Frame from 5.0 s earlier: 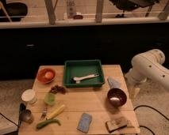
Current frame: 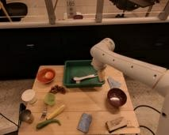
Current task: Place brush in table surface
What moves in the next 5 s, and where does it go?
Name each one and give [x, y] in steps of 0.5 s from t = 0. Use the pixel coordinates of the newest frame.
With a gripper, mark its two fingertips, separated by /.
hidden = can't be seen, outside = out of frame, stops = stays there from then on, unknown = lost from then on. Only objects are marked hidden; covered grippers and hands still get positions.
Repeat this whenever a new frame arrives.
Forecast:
robot's right gripper: [101, 81]/[93, 66] [100, 80]/[92, 66] [99, 80]/[91, 66] [99, 80]/[90, 67] [98, 81]/[90, 68] [97, 81]/[89, 69] [96, 82]/[89, 70] [96, 83]/[89, 71] [97, 84]/[90, 72] [97, 85]/[91, 73] [98, 85]/[91, 74]

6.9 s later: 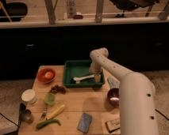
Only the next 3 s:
white dish brush: [84, 78] [84, 78] [84, 78] [84, 78] [85, 77] [85, 76] [85, 75]
robot's right gripper: [97, 84]/[90, 73] [95, 84]/[87, 73] [92, 84]/[86, 76] [88, 81]/[87, 79] [88, 80]/[87, 80] [88, 80]/[87, 79] [88, 76]/[88, 76]

